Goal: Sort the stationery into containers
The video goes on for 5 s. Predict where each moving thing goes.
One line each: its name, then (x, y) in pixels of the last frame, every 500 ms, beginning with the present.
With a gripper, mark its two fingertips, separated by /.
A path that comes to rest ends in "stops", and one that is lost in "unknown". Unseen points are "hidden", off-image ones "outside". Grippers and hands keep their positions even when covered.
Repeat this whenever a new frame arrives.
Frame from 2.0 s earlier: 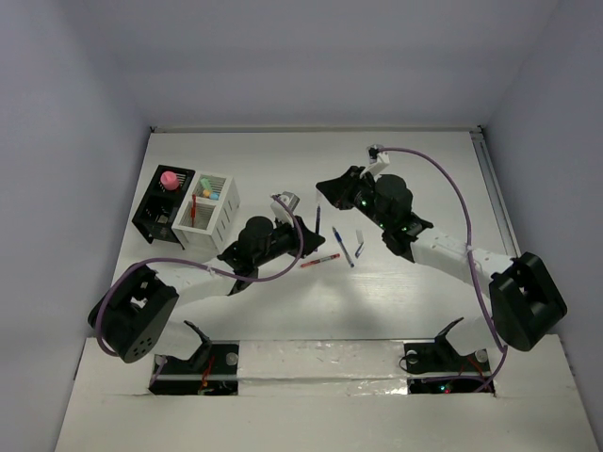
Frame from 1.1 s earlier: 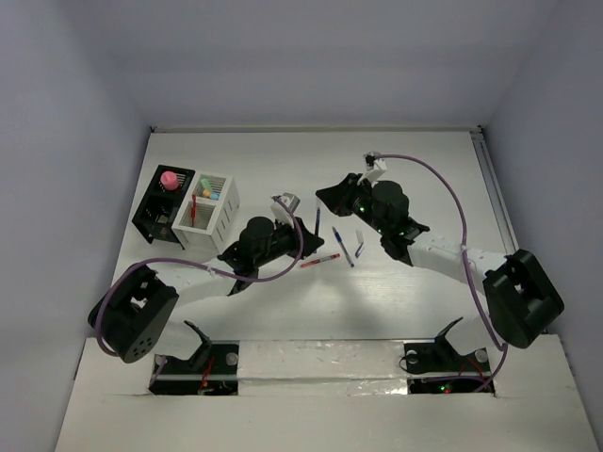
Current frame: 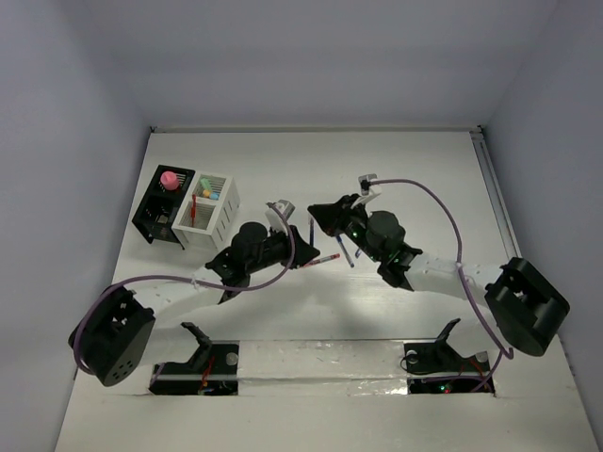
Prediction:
purple pen: (312, 240) (312, 256) (299, 235) (286, 214) (299, 229) (303, 234) (303, 235) (305, 245) (303, 243) (297, 238) (289, 228)
clear cap of purple pen: (311, 217) (312, 232) (295, 210) (278, 189) (294, 202) (300, 207) hidden hidden hidden (301, 213) hidden
robot's left gripper: (316, 248)/(318, 248) (317, 264)/(318, 265) (313, 270)/(314, 270) (297, 222)/(297, 223) (308, 240)/(309, 241) (313, 246)/(314, 247) (313, 249)/(314, 250) (312, 256)/(313, 257) (309, 254)/(310, 255) (305, 249)/(306, 250) (285, 218)/(300, 227)
robot's right gripper: (308, 210)/(310, 209) (310, 226)/(311, 226) (303, 236)/(305, 235) (300, 279)/(303, 276) (307, 224)/(320, 204) (286, 219)/(294, 204) (287, 217)/(288, 215) (295, 224)/(295, 222) (292, 222)/(293, 220) (288, 214)/(290, 213) (283, 213)/(284, 212)

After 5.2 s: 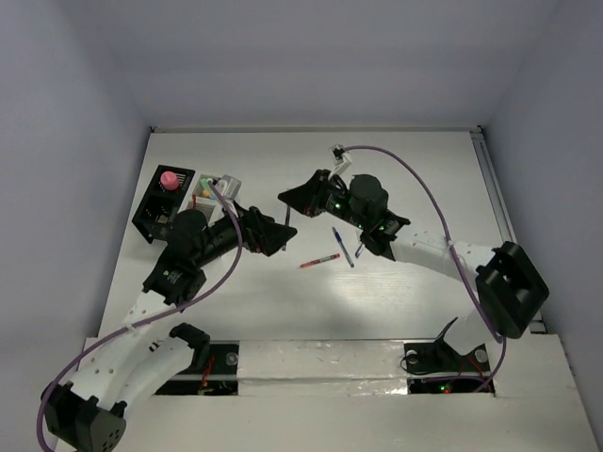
purple pen: (286, 224) (243, 192) hidden hidden hidden (195, 220) stops
blue pen: (343, 247) (343, 247) (343, 247) (343, 247) (343, 247) (343, 247) (343, 247) (343, 243) (339, 230) (331, 228) (324, 222)
robot's left gripper: (274, 218)/(296, 229) (212, 193)/(247, 202) (202, 197)/(239, 203) (203, 197)/(239, 203) (247, 199)/(274, 210) (297, 225)/(319, 234) (295, 232)/(317, 240) (300, 236)/(316, 241) (312, 238)/(325, 242) (325, 237)/(332, 239) (332, 241)/(333, 241)
robot's right gripper: (280, 193)/(281, 193) (236, 165)/(237, 165) (189, 174)/(190, 172) (180, 181)/(195, 170) (301, 205)/(301, 205) (336, 235)/(344, 234) (335, 234)/(343, 232) (341, 229)/(341, 229) (338, 209)/(338, 209) (328, 208)/(328, 208) (327, 207)/(328, 207)

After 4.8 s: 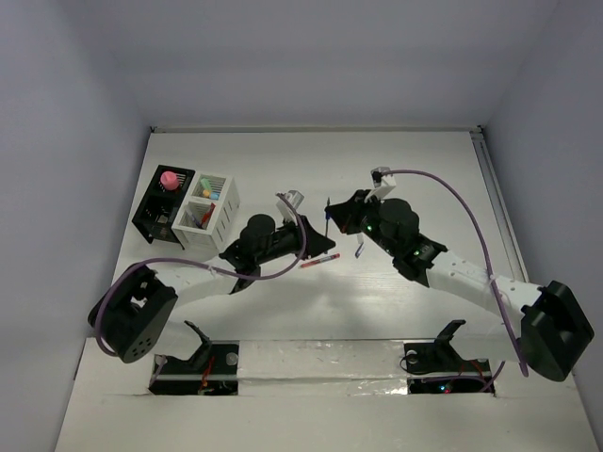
blue pen: (327, 225) (318, 218) (307, 217) (307, 219) (307, 219) (304, 217) (295, 211) stops
pen cap with blue clip: (359, 250) (359, 250) hidden hidden hidden (340, 281) hidden hidden (340, 296) (340, 296) hidden
robot's left gripper: (332, 241)/(333, 241) (326, 234)/(327, 234) (313, 233)/(315, 233) (313, 235)/(314, 236) (313, 235)/(315, 235) (313, 234)/(315, 235) (304, 228)/(305, 228) stops
robot's right gripper: (327, 207)/(327, 207) (332, 221)/(343, 219) (355, 257)/(370, 257) (353, 250)/(363, 251) (362, 258)/(364, 258) (343, 301)/(346, 300) (322, 300)/(333, 295) (314, 308)/(325, 304) (340, 294)/(354, 292) (334, 301)/(351, 298) (324, 291)/(342, 288)

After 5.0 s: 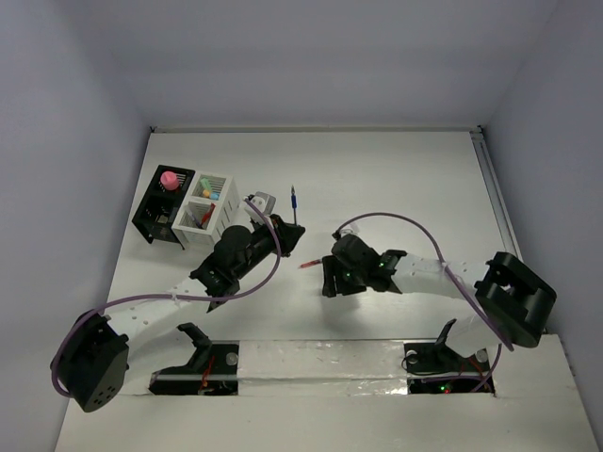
pen cap with blue clip: hidden hidden hidden (346, 276) hidden hidden (345, 266) (341, 264) hidden (342, 264) (322, 271)
robot's right gripper: (324, 291)/(342, 288) (334, 291)/(355, 288) (337, 274)/(356, 272) (339, 265)/(361, 262) (332, 287)/(353, 284) (330, 274)/(351, 272) (335, 268)/(356, 266) (332, 259)/(345, 257) (339, 262)/(350, 260) (339, 254)/(346, 253) (346, 254)/(346, 254)

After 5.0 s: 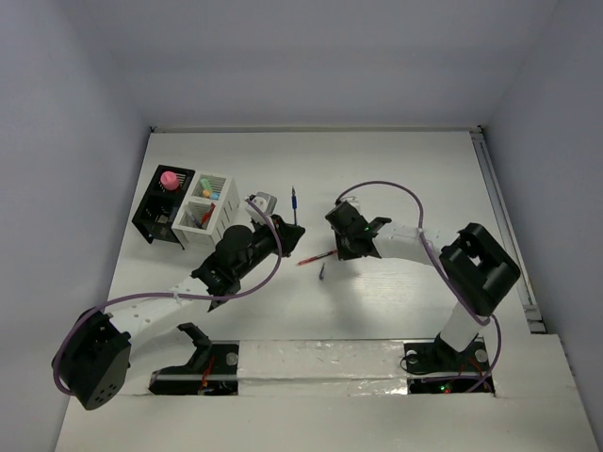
blue pen: (295, 212) (292, 210) (278, 204) (262, 202) (254, 202) (261, 200) (296, 225) stops
pen cap with blue clip: (322, 271) (287, 297) (284, 301) hidden hidden hidden (306, 222) (295, 189) (289, 191) (290, 194) (291, 196)
robot's left gripper: (301, 227)/(303, 227) (302, 227)/(303, 227) (287, 217)/(288, 218) (272, 214)/(274, 214) (269, 215)/(271, 216) (276, 214)/(277, 215) (302, 239)/(303, 240) stops
robot's right gripper: (346, 254)/(346, 254) (346, 259)/(346, 259) (293, 286)/(302, 279) (274, 302)/(282, 287) (279, 300)/(280, 297) (299, 287)/(299, 287) (305, 206)/(305, 206) (294, 177)/(294, 177) (292, 180)/(292, 180) (291, 182)/(291, 182) (293, 185)/(293, 185)

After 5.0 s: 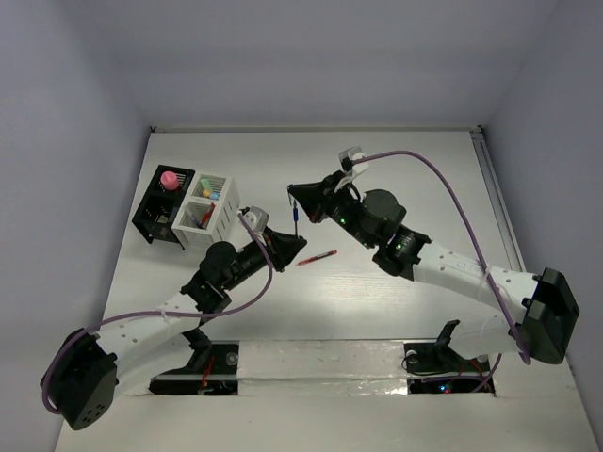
blue pen: (296, 222) (296, 222) (297, 222) (297, 223) (296, 222) (296, 222) (297, 222) (298, 223) (297, 222) (297, 225) (304, 234)
pen cap with blue clip: (291, 196) (290, 196) (294, 193) (295, 191) (291, 195) (291, 195) (295, 191) (293, 192) (293, 197) (294, 206) (305, 215)
robot's left gripper: (304, 238)/(305, 239) (304, 238)/(305, 239) (304, 238)/(305, 239) (304, 238)/(305, 239) (303, 238)/(305, 238) (303, 238)/(305, 238) (304, 238)/(305, 239) (305, 239)/(306, 240) (305, 238)/(306, 239) (304, 240)/(305, 241) (310, 251)/(311, 252)
robot's right gripper: (293, 185)/(293, 185) (293, 185)/(293, 185) (297, 181)/(297, 181) (299, 179)/(299, 179) (294, 184)/(294, 184) (294, 184)/(294, 184) (298, 180)/(298, 180) (296, 181)/(296, 181) (295, 186)/(295, 186) (296, 197)/(296, 197) (307, 210)/(307, 210)

